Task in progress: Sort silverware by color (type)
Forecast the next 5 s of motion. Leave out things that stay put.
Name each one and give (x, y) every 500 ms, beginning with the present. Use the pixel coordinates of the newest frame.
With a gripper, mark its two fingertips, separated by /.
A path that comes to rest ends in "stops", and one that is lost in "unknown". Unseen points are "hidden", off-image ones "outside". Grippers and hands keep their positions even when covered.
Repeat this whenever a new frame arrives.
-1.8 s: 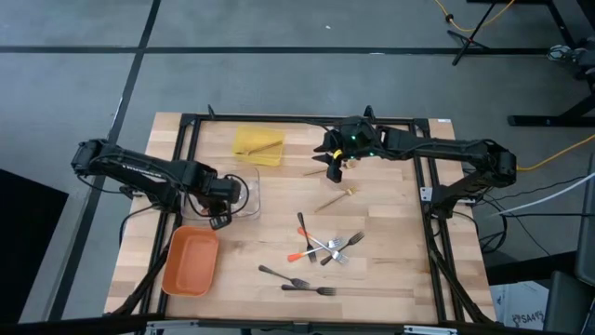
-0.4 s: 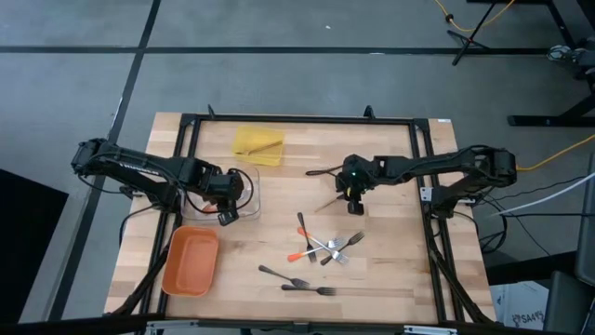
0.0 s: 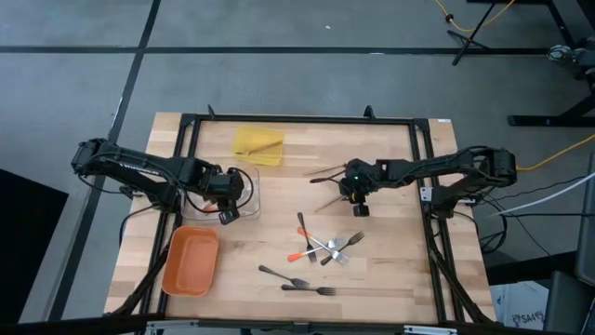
gold fork: (337, 199) (337, 199) (335, 197) (332, 196) (321, 189) (307, 168) (301, 144) (297, 132) (284, 131) (276, 131) (275, 134)
robot's left gripper: (234, 198)/(236, 202) (234, 198)/(236, 202) (235, 198)/(237, 202) (238, 198)/(239, 202) (242, 198)/(244, 202) (252, 195)/(253, 199) (266, 169)/(269, 172) (276, 145)/(279, 148) stops
robot's right gripper: (342, 200)/(341, 194) (341, 200)/(340, 194) (339, 200)/(338, 195) (337, 197)/(337, 197) (326, 191)/(326, 191) (307, 170)/(307, 170) (306, 150)/(306, 150) (297, 135)/(297, 135) (283, 134)/(283, 134) (276, 132)/(276, 132) (274, 138)/(274, 138)

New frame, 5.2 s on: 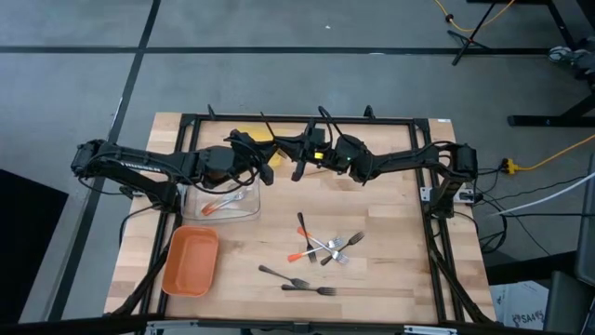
gold fork: (274, 136) (273, 138) (273, 140) (274, 142) (273, 142) (270, 138) (269, 138) (266, 133) (260, 124) (258, 126) (263, 140)
robot's left gripper: (276, 141)/(279, 144) (276, 141)/(279, 144) (275, 146)/(278, 149) (275, 145)/(278, 148) (277, 147)/(278, 148) (277, 146)/(277, 146) (276, 148)/(276, 148) (272, 141)/(272, 141) (258, 128)/(258, 128) (256, 132)/(256, 132) (258, 145)/(258, 145)
robot's right gripper: (273, 141)/(273, 141) (273, 143)/(273, 143) (272, 145)/(272, 144) (272, 148)/(272, 148) (271, 148)/(271, 148) (271, 150)/(271, 150) (271, 154)/(271, 154) (281, 155)/(281, 155) (288, 156)/(288, 156) stops

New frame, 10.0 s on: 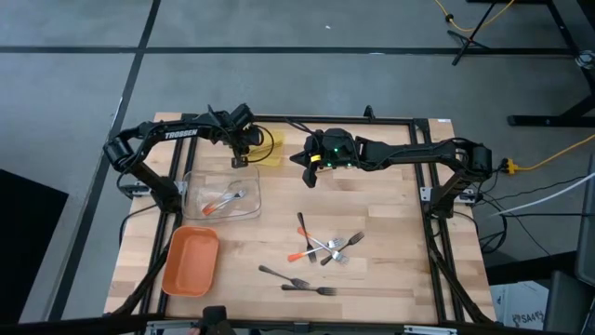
robot's left gripper: (250, 145)/(250, 150) (250, 144)/(250, 149) (251, 139)/(252, 144) (254, 138)/(255, 144) (263, 157)/(264, 162) (267, 175)/(267, 180) (268, 184)/(267, 190) stops
robot's right gripper: (291, 159)/(291, 159) (293, 159)/(293, 159) (304, 154)/(304, 154) (302, 167)/(302, 166) (298, 196)/(299, 190) (306, 221)/(307, 215) (317, 233)/(318, 227) (319, 233)/(321, 227) (319, 233)/(321, 227) (315, 240)/(317, 234) (316, 242)/(318, 237)

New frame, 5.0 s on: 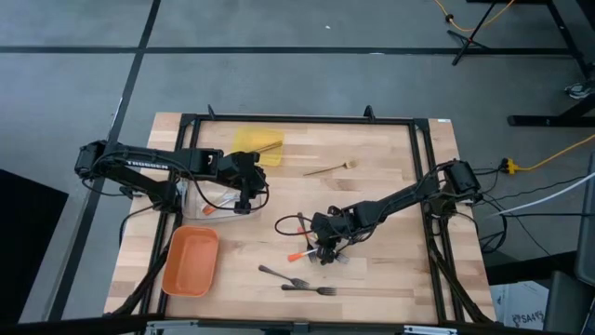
clear fork with orange handle: (324, 246) (324, 244) (324, 244) (325, 242) (325, 240) (329, 235) (334, 228) (332, 218) (328, 206) (319, 198) (307, 197)
robot's left gripper: (269, 187)/(268, 192) (269, 187)/(268, 192) (269, 186)/(268, 192) (269, 187)/(268, 192) (269, 187)/(268, 192) (269, 186)/(268, 192) (270, 186)/(269, 192) (272, 185)/(271, 191) (274, 184)/(274, 190) (278, 182)/(278, 188) (279, 183)/(280, 188)
robot's right gripper: (316, 242)/(318, 237) (316, 245)/(318, 239) (316, 245)/(318, 239) (318, 242)/(318, 241) (318, 240)/(318, 240) (322, 233)/(322, 233) (327, 228)/(327, 228) (332, 219)/(332, 219) (329, 203)/(329, 203) (313, 198)/(313, 198) (300, 197)/(300, 197)

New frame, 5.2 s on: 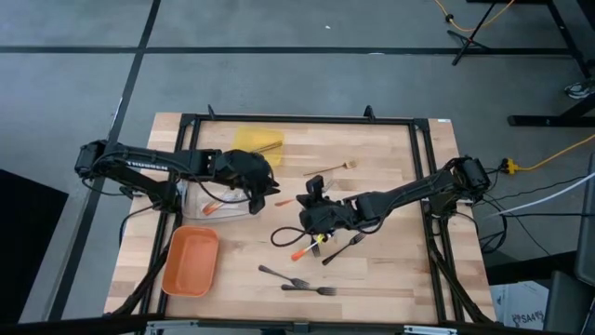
clear fork with orange handle: (304, 196) (301, 203) (299, 201) (297, 200) (296, 199) (296, 199) (295, 198) (279, 192) (243, 175) (222, 177) (222, 185)
robot's left gripper: (279, 186)/(280, 191) (280, 197)/(279, 202) (278, 197)/(277, 203) (275, 198)/(275, 204) (275, 199)/(274, 203) (275, 201)/(275, 201) (275, 200)/(275, 201) (269, 195)/(269, 195) (230, 174)/(230, 175) (208, 176)/(208, 176) (212, 187)/(212, 187)
robot's right gripper: (298, 197)/(298, 197) (291, 204)/(291, 204) (288, 204)/(288, 204) (287, 204)/(287, 204) (286, 203)/(286, 203) (286, 203)/(286, 203) (286, 201)/(286, 201) (289, 203)/(289, 195) (299, 199)/(299, 191) stops

